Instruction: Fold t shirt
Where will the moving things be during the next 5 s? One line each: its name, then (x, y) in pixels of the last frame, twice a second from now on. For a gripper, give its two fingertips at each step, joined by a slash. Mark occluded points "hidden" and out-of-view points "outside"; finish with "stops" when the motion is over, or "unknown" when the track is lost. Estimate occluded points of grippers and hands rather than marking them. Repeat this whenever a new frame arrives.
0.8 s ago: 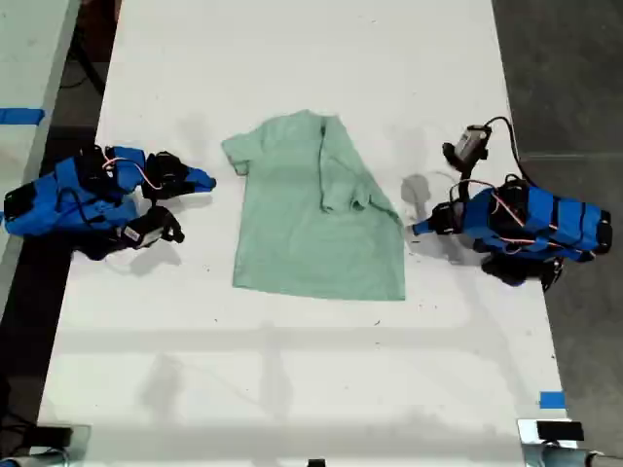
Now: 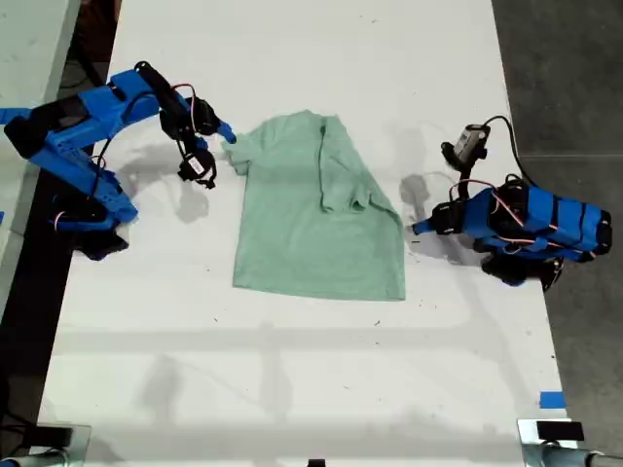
green t-shirt: (315, 215) (314, 214) (309, 214) stops
robot's left gripper: (216, 138)/(232, 133) (228, 140)/(245, 137) (217, 167)/(219, 167) (249, 123)/(250, 122) (302, 152)/(303, 151) (290, 172)/(301, 172) (244, 120)/(244, 120) (207, 174)/(207, 173) (214, 187)/(214, 187) stops

